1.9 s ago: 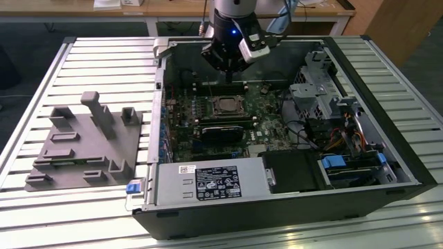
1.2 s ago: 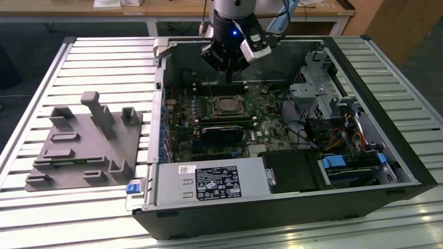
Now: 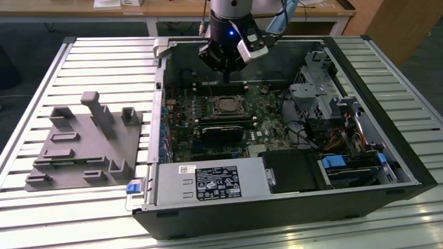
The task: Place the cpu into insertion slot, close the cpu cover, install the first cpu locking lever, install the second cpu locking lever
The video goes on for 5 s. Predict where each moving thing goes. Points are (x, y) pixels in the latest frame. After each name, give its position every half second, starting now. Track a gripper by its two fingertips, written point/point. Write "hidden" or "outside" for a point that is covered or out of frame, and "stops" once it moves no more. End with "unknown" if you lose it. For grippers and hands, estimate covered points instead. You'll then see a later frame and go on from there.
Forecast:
gripper: (225, 86)/(225, 86) (223, 86)/(222, 86) (219, 87)/(219, 87) (217, 88)/(217, 88) (215, 89)/(215, 89) (212, 89)/(212, 89) (210, 90)/(209, 90) (208, 90)/(207, 90) (206, 90)/(205, 90) stops

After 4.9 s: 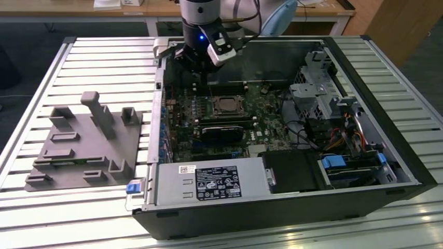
metal cpu locking lever: (210, 87) (210, 87) (211, 86) (211, 86) (212, 86) (212, 86) (213, 86) (216, 88) (219, 89) (223, 91) (224, 91)
gripper: (204, 87)/(204, 87) (206, 87)/(205, 87) (207, 87)/(207, 87) (208, 87)/(208, 87) (208, 87)/(208, 87) (209, 87)/(209, 87) (210, 87)/(210, 87) (211, 87)/(210, 87) (213, 87)/(212, 87) stops

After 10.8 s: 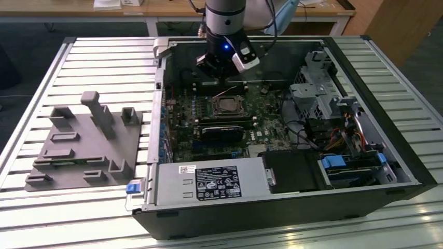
gripper: (222, 90)/(221, 90) (223, 90)/(223, 90) (224, 90)/(224, 90) (225, 91)/(224, 91) (226, 91)/(225, 91) (226, 91)/(226, 91) (227, 92)/(227, 92) (229, 92)/(229, 92) (230, 93)/(230, 93) stops

